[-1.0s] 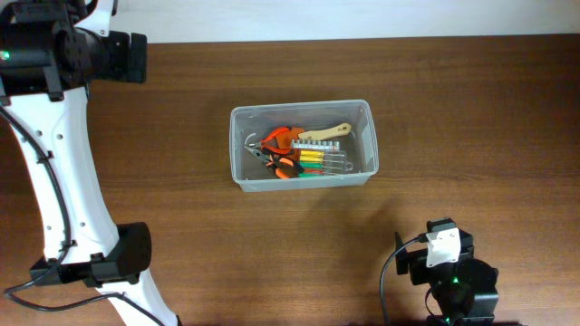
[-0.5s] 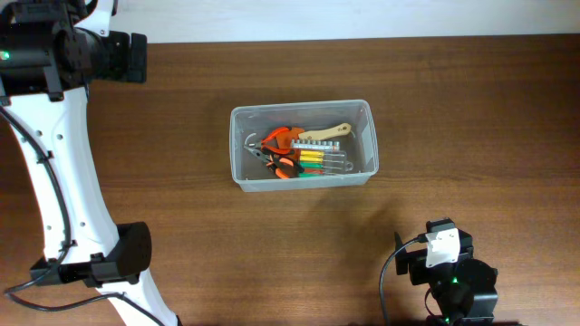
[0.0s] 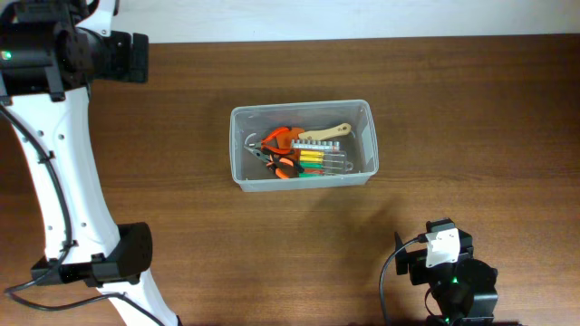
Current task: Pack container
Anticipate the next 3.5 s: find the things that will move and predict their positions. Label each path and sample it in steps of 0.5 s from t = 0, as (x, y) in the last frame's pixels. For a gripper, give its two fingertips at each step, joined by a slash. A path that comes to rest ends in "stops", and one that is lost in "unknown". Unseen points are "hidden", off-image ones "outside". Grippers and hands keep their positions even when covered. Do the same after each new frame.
robot's left gripper: (83, 49)/(144, 57) (61, 52)/(135, 60) (104, 176)/(167, 178) (154, 208)/(203, 215) (143, 209)/(193, 212) stops

